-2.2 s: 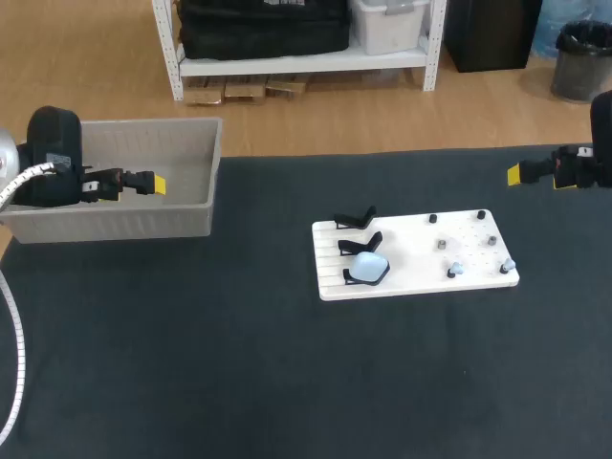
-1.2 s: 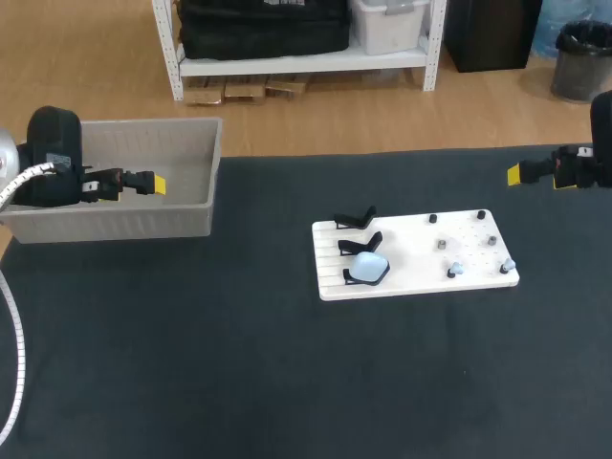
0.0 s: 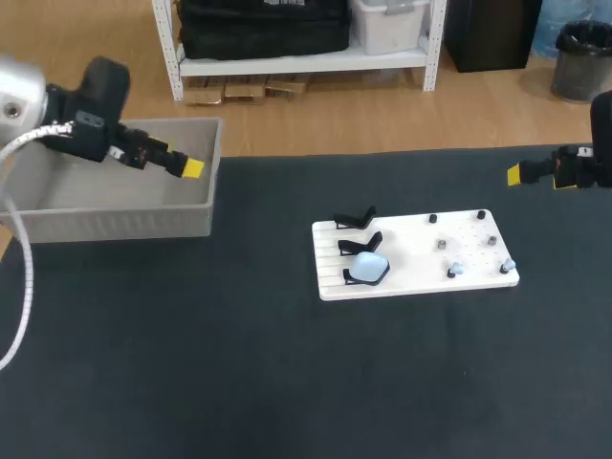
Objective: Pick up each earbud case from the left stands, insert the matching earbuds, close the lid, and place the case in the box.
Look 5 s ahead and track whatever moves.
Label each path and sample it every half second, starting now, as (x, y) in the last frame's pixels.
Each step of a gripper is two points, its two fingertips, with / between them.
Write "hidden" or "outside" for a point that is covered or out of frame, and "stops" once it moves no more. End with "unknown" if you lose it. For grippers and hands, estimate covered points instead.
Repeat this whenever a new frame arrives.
robot's left gripper: (170, 150)/(199, 169) (236, 166)/(246, 203) (285, 198)/(286, 240) (316, 231)/(318, 272) (342, 247)/(348, 291) (355, 259)/(358, 282) (357, 259)/(362, 279) (360, 260)/(364, 277) (362, 258)/(366, 278) (366, 264)/(368, 275) (367, 248)/(369, 261)

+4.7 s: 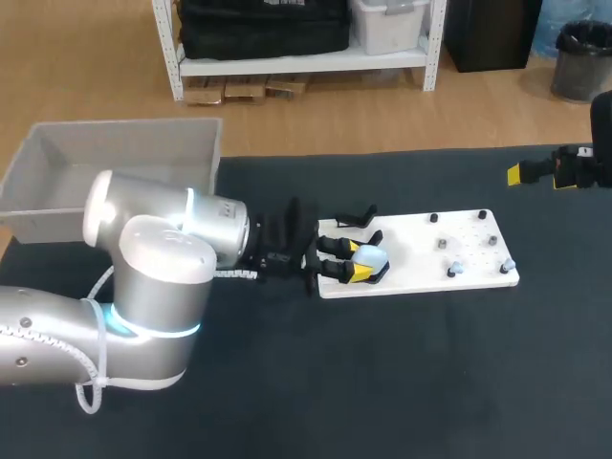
light blue earbud case: (369, 260) (364, 251) (362, 248) (366, 248) (388, 254) (384, 266) (373, 274) (372, 270) stops
robot's left gripper: (367, 259)/(369, 270) (363, 244)/(364, 257) (362, 246)/(363, 258) (364, 246)/(366, 258) (388, 249)/(389, 263) (391, 263)/(393, 278) (375, 272)/(376, 286) (374, 267)/(375, 280) stops
robot's right gripper: (512, 181)/(554, 185) (512, 181)/(554, 185) (512, 181)/(554, 185) (512, 181)/(554, 185) (512, 181)/(554, 185) (512, 181)/(554, 185) (512, 181)/(554, 185) (512, 181)/(554, 185) (509, 184)/(551, 186) (507, 219)/(547, 210) (487, 245)/(530, 236)

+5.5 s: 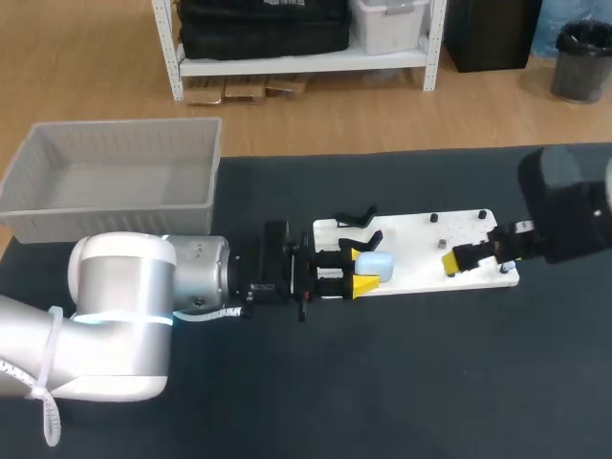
robot's right gripper: (450, 268)/(496, 259) (414, 280)/(462, 271) (386, 282)/(436, 273) (382, 283)/(435, 273) (379, 278)/(435, 267) (381, 254)/(438, 245) (441, 226)/(502, 208) (490, 239)/(547, 222) (484, 277)/(536, 257) (498, 274)/(525, 262) (502, 271)/(524, 260)

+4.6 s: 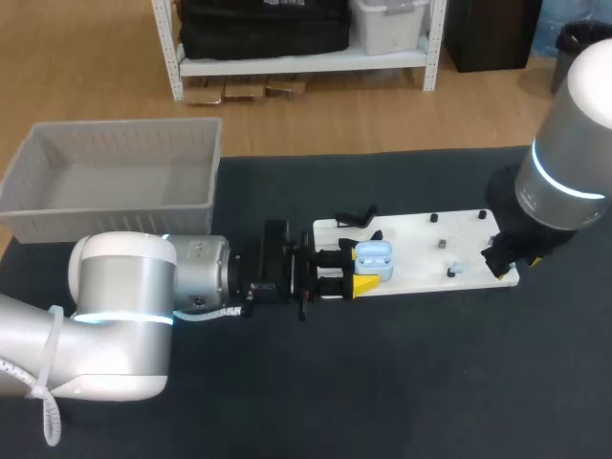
light blue earbud: (509, 265) hidden hidden hidden hidden hidden hidden hidden (500, 223) (471, 230) (460, 238)
robot's right gripper: (500, 275)/(526, 263) (503, 272)/(523, 262) (503, 274)/(520, 266) (504, 275)/(520, 268) (506, 274)/(520, 267) (507, 272)/(519, 267) (509, 270)/(518, 266) (516, 259)/(526, 255) (497, 231)/(509, 228) (469, 238)/(481, 234) (464, 248)/(477, 246)

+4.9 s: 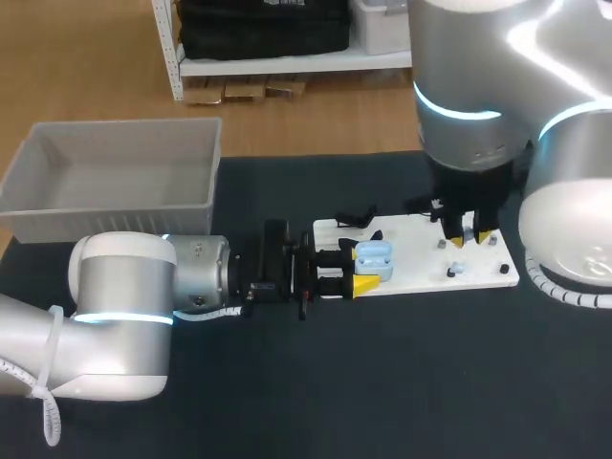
light blue earbud: (468, 234) (427, 255) (411, 255) (396, 255) (380, 254) (378, 258) (377, 260) (377, 259) stops
robot's right gripper: (465, 242)/(477, 240) (428, 262)/(441, 262) (417, 263)/(430, 263) (404, 252)/(416, 255) (382, 259)/(393, 262) (377, 254)/(388, 257) (377, 256)/(388, 259) (379, 258)/(390, 261) (382, 259)/(393, 262) (382, 263)/(393, 266) (382, 265)/(393, 268)

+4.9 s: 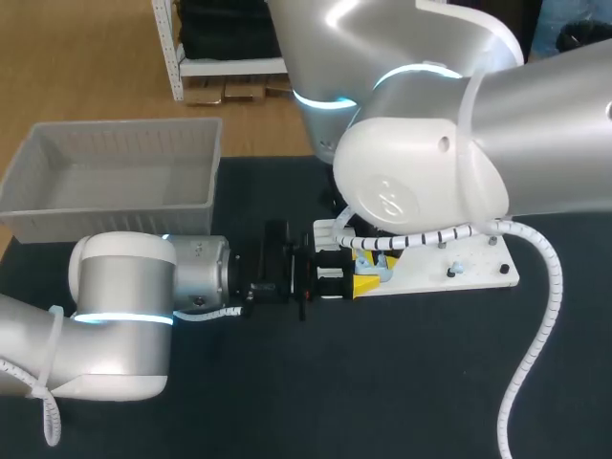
robot's right gripper: (382, 265)/(393, 268) (374, 259)/(393, 264) (401, 245)/(422, 249) (460, 240)/(482, 245) (454, 251)/(475, 254) (445, 266)/(470, 268) (445, 266)/(469, 269) (450, 271)/(470, 273) (451, 272)/(467, 274) (452, 273)/(464, 275) (453, 267)/(463, 269)

